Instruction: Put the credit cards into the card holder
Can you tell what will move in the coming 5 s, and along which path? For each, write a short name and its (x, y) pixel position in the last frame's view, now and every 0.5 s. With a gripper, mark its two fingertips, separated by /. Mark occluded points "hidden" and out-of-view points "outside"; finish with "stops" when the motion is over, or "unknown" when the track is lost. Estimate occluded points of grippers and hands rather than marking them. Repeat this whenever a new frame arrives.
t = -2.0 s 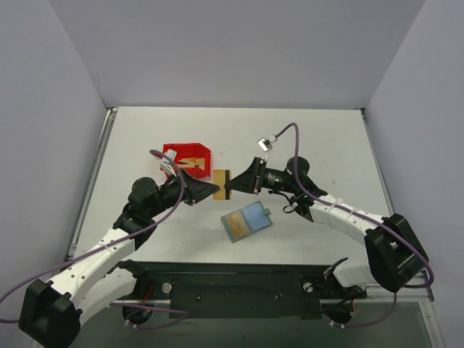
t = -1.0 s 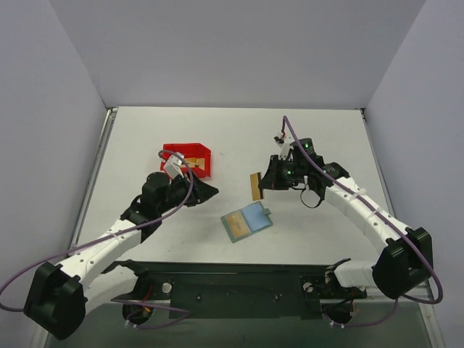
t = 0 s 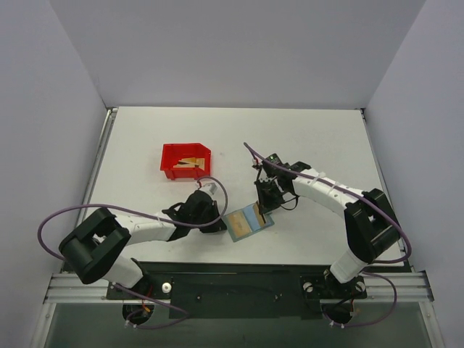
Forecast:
gold card with black stripe: (260, 212) (258, 215) (252, 219) (248, 220) (248, 221) (247, 221) (247, 221) (251, 219) (256, 217) stops
green card holder: (248, 221) (250, 221) (244, 223) (240, 223) (240, 223) stops
robot's left gripper: (225, 227)/(225, 227) (224, 221)/(224, 221) (219, 214)/(219, 214) (226, 212)/(226, 212) (245, 222)/(245, 222) (242, 221)/(242, 221) (238, 221)/(238, 221) stops
robot's right gripper: (260, 213)/(260, 213) (259, 215)/(259, 215) (254, 218)/(254, 218) (250, 220)/(250, 220) (250, 220)/(250, 220) (250, 220)/(250, 220) (250, 219)/(250, 219) (256, 214)/(256, 214) stops

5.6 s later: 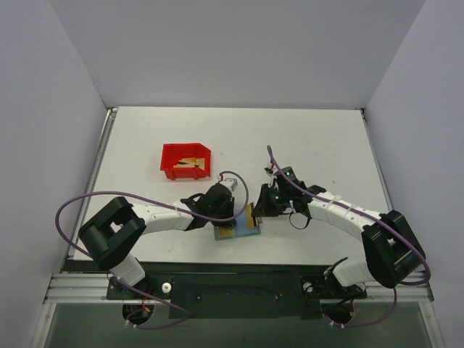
gold card with black stripe: (251, 216) (247, 216) (239, 219) (232, 222) (236, 218) (239, 220) stops
robot's left gripper: (234, 223)/(234, 223) (237, 216)/(237, 216) (214, 204)/(214, 204) (211, 209)/(211, 209) (210, 219)/(210, 219) (210, 223)/(210, 223) (213, 225)/(213, 225) stops
robot's right gripper: (252, 215)/(252, 215) (248, 215)/(248, 215) (240, 219)/(240, 219) (234, 223)/(234, 223) (242, 212)/(242, 212) (241, 218)/(241, 218) (240, 220)/(240, 220) (239, 221)/(239, 221) (239, 222)/(239, 222) (243, 221)/(243, 221) (242, 221)/(242, 221)

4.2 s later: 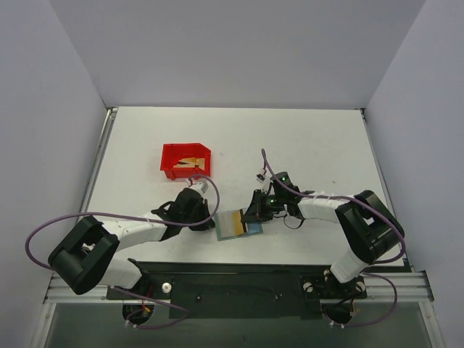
gold card with black stripe: (239, 222) (241, 222) (239, 222) (236, 222) (228, 225) stops
robot's left gripper: (214, 225)/(214, 225) (215, 224)/(215, 224) (215, 224)/(215, 224) (215, 224)/(215, 224) (215, 224)/(215, 224) (215, 224)/(215, 224) (219, 218)/(219, 218) (223, 225)/(223, 225) (223, 223)/(223, 223) (216, 227)/(216, 227) (216, 227)/(216, 227)
robot's right gripper: (241, 221)/(241, 221) (243, 221)/(243, 221) (242, 221)/(242, 221) (237, 223)/(237, 223) (231, 225)/(231, 225) (229, 224)/(229, 224) (229, 224)/(229, 225) (233, 223)/(237, 223) (240, 224)/(240, 224) (238, 224)/(238, 224) (236, 224)/(236, 224)

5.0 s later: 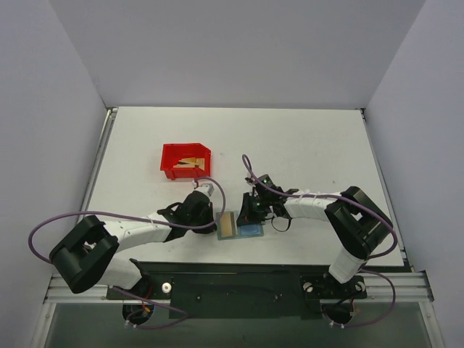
robot's left gripper: (216, 227)/(216, 227) (217, 227)/(217, 227) (217, 227)/(217, 227) (217, 227)/(217, 227) (218, 227)/(218, 227) (223, 226)/(223, 226) (219, 228)/(219, 228) (200, 230)/(200, 230) (197, 221)/(197, 221) (215, 202)/(215, 202) (233, 215)/(233, 215)
robot's right gripper: (236, 224)/(236, 224) (242, 211)/(249, 210) (252, 219)/(267, 218) (261, 218)/(267, 217) (267, 217)/(267, 217) (244, 208)/(244, 208) (222, 219)/(222, 219) (218, 229)/(218, 229) (213, 225)/(219, 224) (241, 201)/(245, 201) (244, 209)/(248, 209)

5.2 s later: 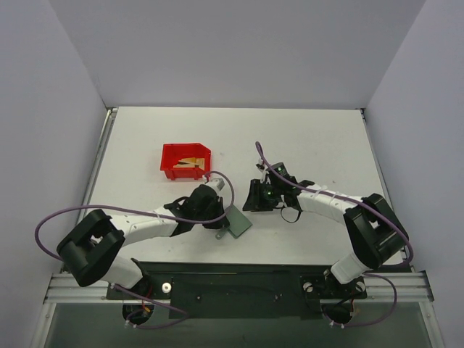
green card holder: (235, 221) (234, 222) (233, 222) (235, 221) (240, 220) (246, 219) (249, 219) stops
robot's left gripper: (229, 223)/(229, 223) (228, 228)/(228, 228) (228, 229)/(228, 229) (217, 213)/(220, 213) (206, 205)/(210, 205) (197, 206)/(202, 205) (212, 203)/(216, 203) (241, 207)/(243, 207) (248, 210)/(249, 210) (250, 213)/(250, 213) (248, 218)/(249, 218)
robot's right gripper: (244, 209)/(249, 209) (243, 214)/(249, 214) (235, 218)/(240, 219) (249, 204)/(249, 204) (260, 205)/(261, 205) (237, 225)/(244, 221) (273, 199)/(274, 199) (273, 209)/(273, 209) (269, 211)/(269, 211) (262, 209)/(263, 209) (260, 212)/(261, 212)

